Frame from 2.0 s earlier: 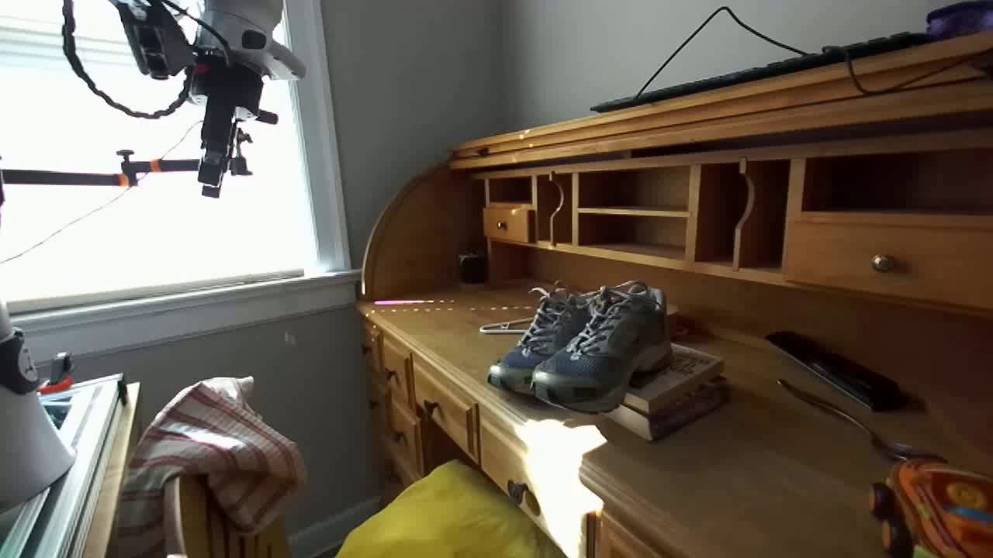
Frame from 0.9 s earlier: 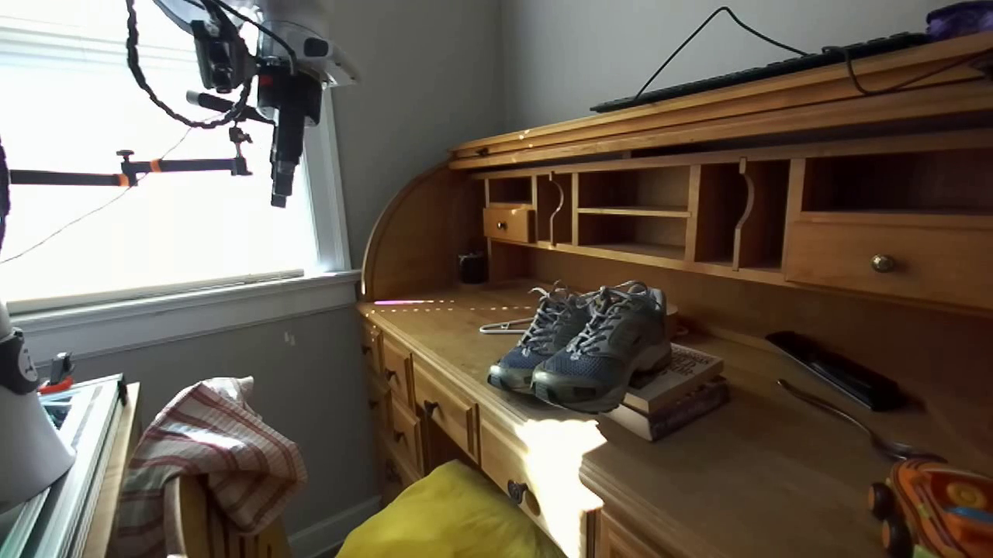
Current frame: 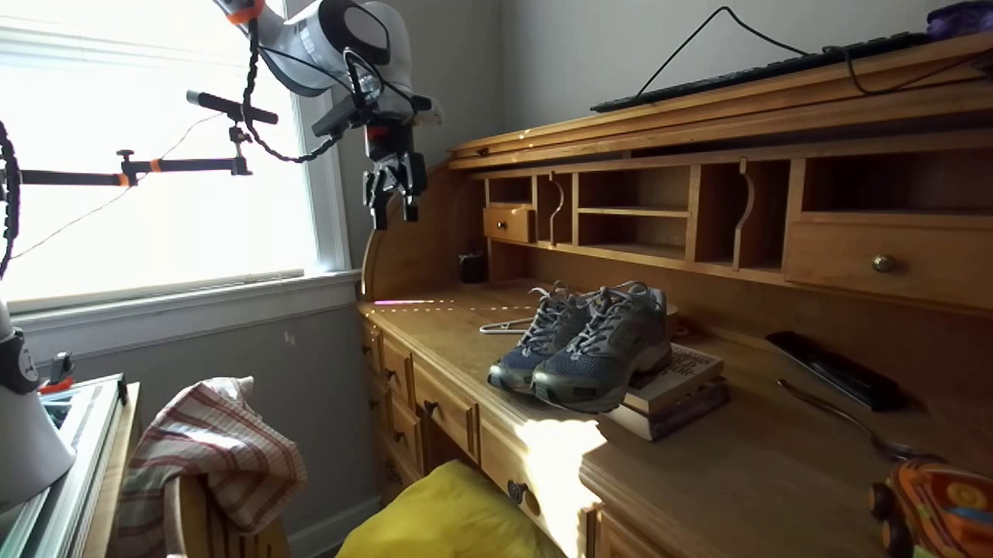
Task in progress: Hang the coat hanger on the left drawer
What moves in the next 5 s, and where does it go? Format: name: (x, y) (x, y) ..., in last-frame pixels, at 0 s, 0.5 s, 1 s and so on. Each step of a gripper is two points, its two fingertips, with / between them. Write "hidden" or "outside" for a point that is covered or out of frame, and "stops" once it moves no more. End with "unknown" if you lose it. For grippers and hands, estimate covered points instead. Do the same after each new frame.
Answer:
gripper: (412, 222)/(383, 230) (422, 229)/(391, 237) (423, 228)/(393, 235) (457, 224)/(425, 232) (481, 245)/(450, 250) (500, 255)/(469, 258) (505, 271)/(475, 272) (507, 271)/(476, 273) (508, 285)/(479, 283) (507, 306)/(485, 298) (511, 323)/(493, 312)

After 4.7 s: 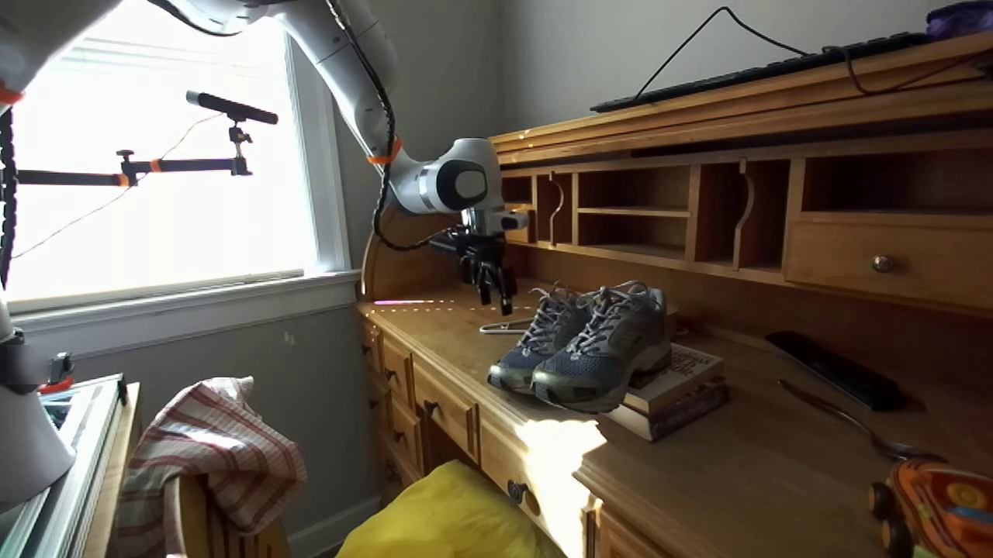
white coat hanger: (568, 316) (566, 316) (564, 315) (560, 314) (531, 301) (500, 291) (479, 296) (478, 312) stops
orange tape roll: (594, 304) (594, 304) (594, 304) (593, 303) (581, 297) (561, 291) (540, 292) stops
gripper: (508, 313)/(487, 304) (514, 326)/(497, 315) (515, 332)/(504, 323) (507, 328)/(496, 319) (483, 312)/(472, 302) (458, 296)/(443, 286) (437, 289)/(417, 279) (442, 280)/(417, 272) (503, 280)/(472, 280) (549, 282)/(523, 282) (556, 281)/(531, 281)

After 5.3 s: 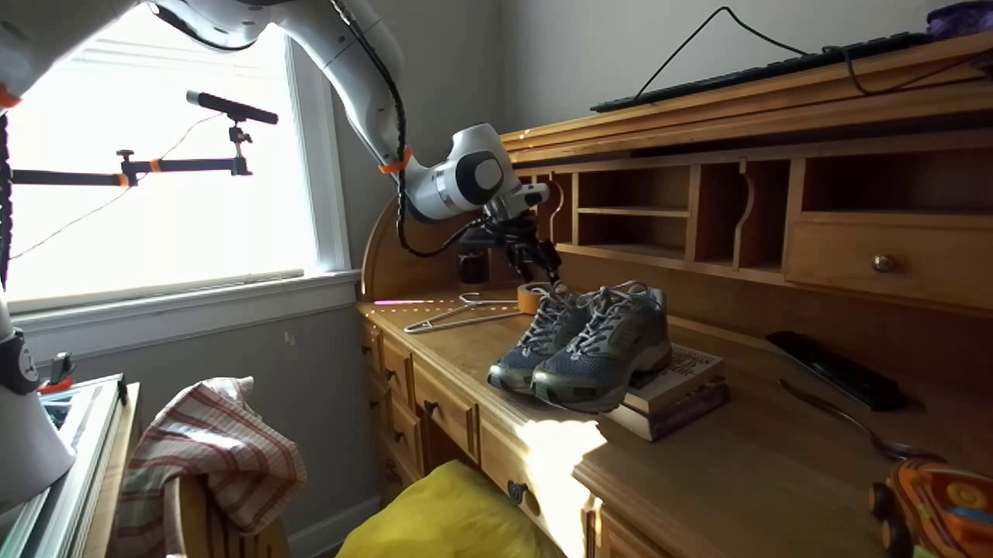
white coat hanger: (478, 312) (478, 312) (476, 312) (473, 312) (473, 310) (473, 308) (475, 308) (478, 308) (474, 308) (466, 314) (453, 316)
orange tape roll: (537, 299) (537, 299) (536, 299) (535, 299) (533, 298) (532, 298) (534, 298) (537, 298) (534, 298) (528, 299) (517, 297)
gripper: (556, 283)/(530, 281) (563, 286)/(537, 282) (557, 299)/(536, 294) (548, 302)/(542, 301) (553, 294)/(536, 291) (554, 289)/(526, 284) (556, 293)/(528, 289) (564, 290)/(535, 286) (561, 303)/(539, 299) (552, 304)/(542, 302) (542, 301)/(534, 299)

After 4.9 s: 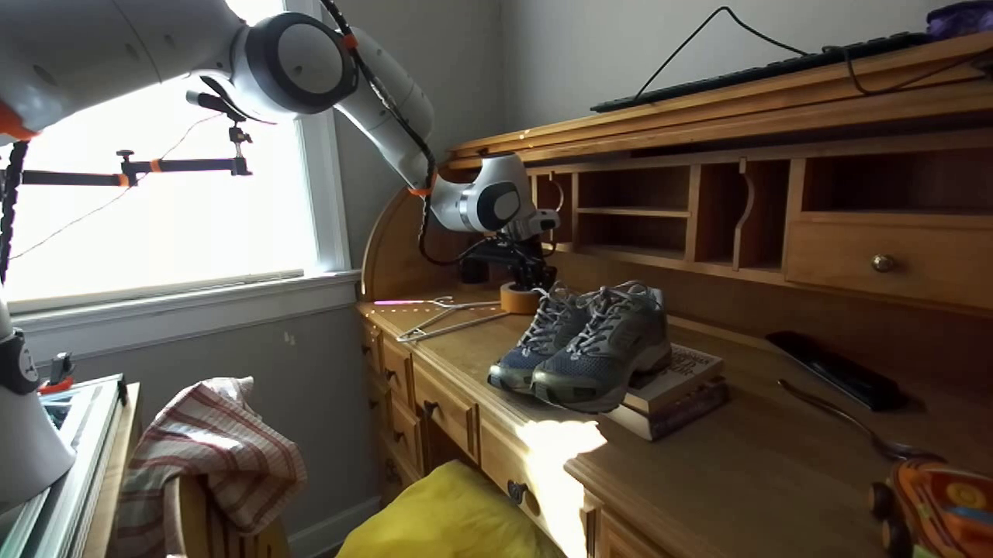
orange tape roll: (520, 298) (510, 296) (513, 301) (517, 307) (524, 324) stops
gripper: (545, 301)/(536, 299) (534, 298)/(525, 297) (530, 287)/(522, 286) (541, 305)/(533, 304) (548, 317)/(533, 313) (482, 289)/(459, 281) (444, 305)/(420, 296) (444, 313)/(418, 305) (451, 315)/(423, 308) (445, 317)/(418, 310) (436, 321)/(408, 314)

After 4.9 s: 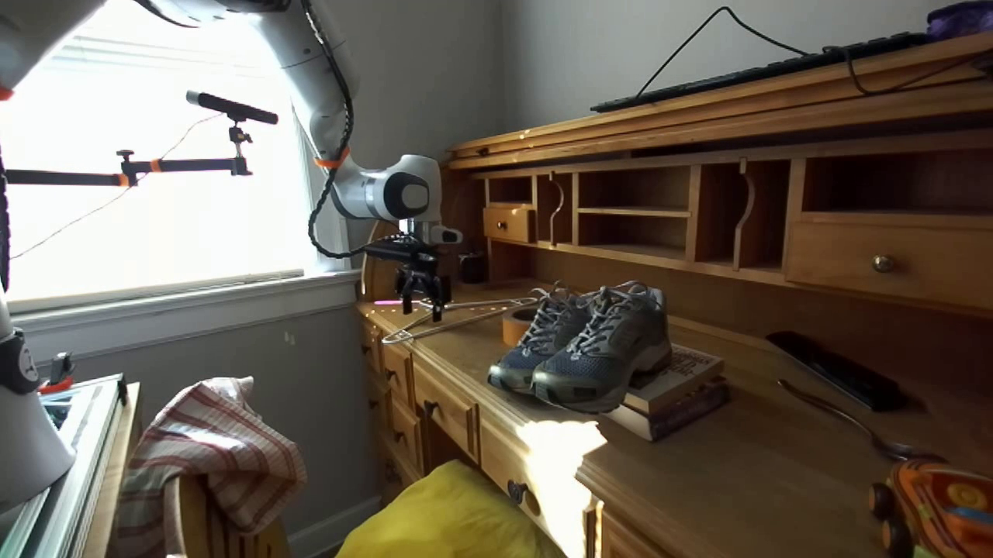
white coat hanger: (445, 316) (445, 316) (455, 318) (457, 316) (476, 301) (487, 288) (494, 277) (505, 274) (512, 274) (509, 271) (505, 269)
gripper: (437, 320)/(409, 313) (436, 326)/(410, 321) (432, 326)/(421, 324) (429, 325)/(426, 324) (442, 311)/(439, 310) (441, 294)/(438, 293) (455, 284)/(452, 283) (462, 281)/(460, 280) (469, 282)/(467, 281) (465, 279)/(464, 278) (462, 276)/(461, 274)

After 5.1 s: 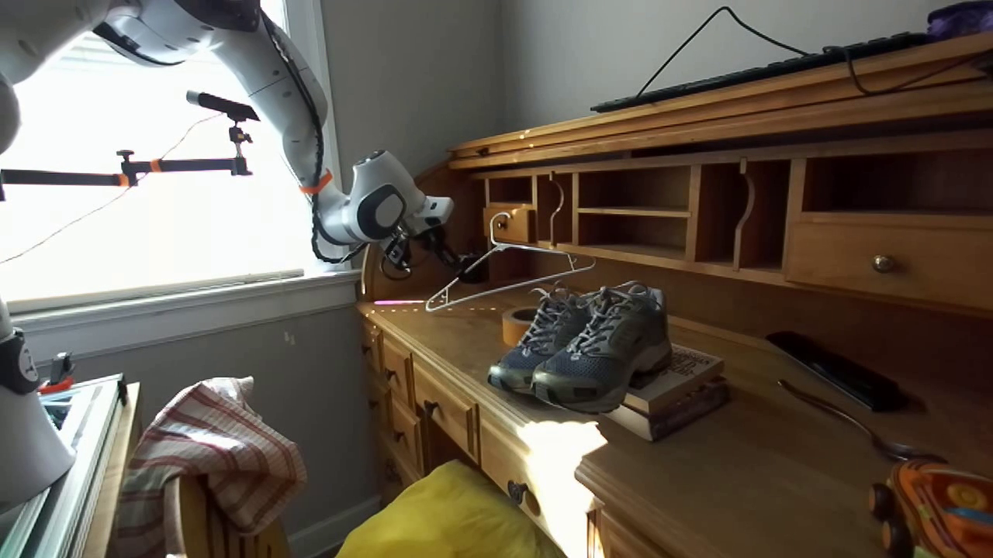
white coat hanger: (504, 268) (503, 267) (501, 267) (501, 268) (501, 273) (500, 277) (498, 279) (484, 277) stops
gripper: (462, 275)/(461, 274) (463, 276)/(462, 274) (461, 273)/(460, 272) (461, 274)/(460, 272) (461, 276)/(460, 274) (460, 278)/(459, 275) (460, 279)/(459, 277) (459, 285)/(457, 281) (459, 300)/(454, 283) (470, 287)/(462, 267) (474, 277)/(465, 259)

